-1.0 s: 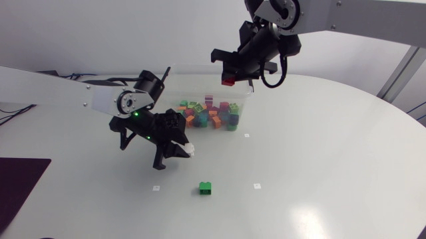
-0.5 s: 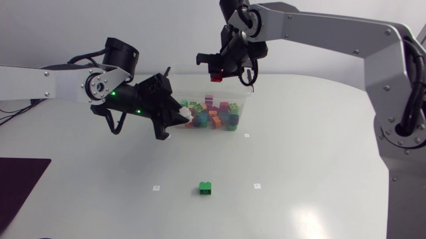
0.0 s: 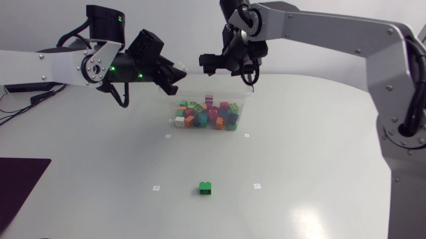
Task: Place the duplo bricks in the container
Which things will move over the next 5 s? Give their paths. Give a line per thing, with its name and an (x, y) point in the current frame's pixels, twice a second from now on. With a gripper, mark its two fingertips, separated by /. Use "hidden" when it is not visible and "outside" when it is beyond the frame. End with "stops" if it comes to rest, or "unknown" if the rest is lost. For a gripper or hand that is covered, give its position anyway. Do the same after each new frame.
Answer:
white duplo brick: (180, 69) (186, 67) (191, 65) hidden hidden hidden hidden hidden (209, 110) stops
green duplo brick: (205, 188) (205, 188) (205, 188) (205, 188) (205, 188) (205, 188) (210, 186) (217, 165) (224, 123) (225, 80) (222, 73)
robot's left gripper: (180, 71)/(186, 77) (184, 68)/(191, 72) (183, 63)/(202, 73) (134, 47)/(162, 58) (100, 67)/(133, 77) (73, 89)/(111, 98) (53, 104)/(95, 113) (41, 122)/(86, 131) (39, 130)/(85, 139) (27, 136)/(72, 138) (29, 143)/(70, 140)
robot's right gripper: (209, 76)/(233, 77) (221, 86)/(251, 84) (206, 142)/(235, 135) (198, 179)/(226, 169) (193, 192)/(221, 181) (197, 193)/(221, 184) (205, 189)/(217, 185) (214, 170)/(224, 167) (219, 123)/(230, 121) (219, 80)/(230, 80) (214, 67)/(224, 66)

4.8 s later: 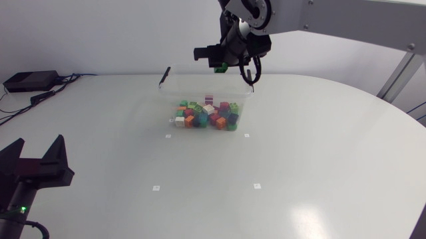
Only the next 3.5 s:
green duplo brick: (221, 66) (223, 83) (225, 99) (226, 109) stops
robot's left gripper: (26, 141)/(68, 138) (32, 146)/(73, 144) (35, 149)/(75, 146) (35, 149)/(75, 147) (35, 149)/(75, 147) (35, 149)/(75, 147) (37, 148)/(78, 147) (49, 148)/(87, 149)
robot's right gripper: (216, 69)/(226, 68) (212, 74)/(224, 72) (220, 51)/(247, 48) (276, 32)/(312, 30) (337, 37)/(382, 37) (371, 77)/(421, 78) (362, 116)/(409, 117) (340, 142)/(379, 142)

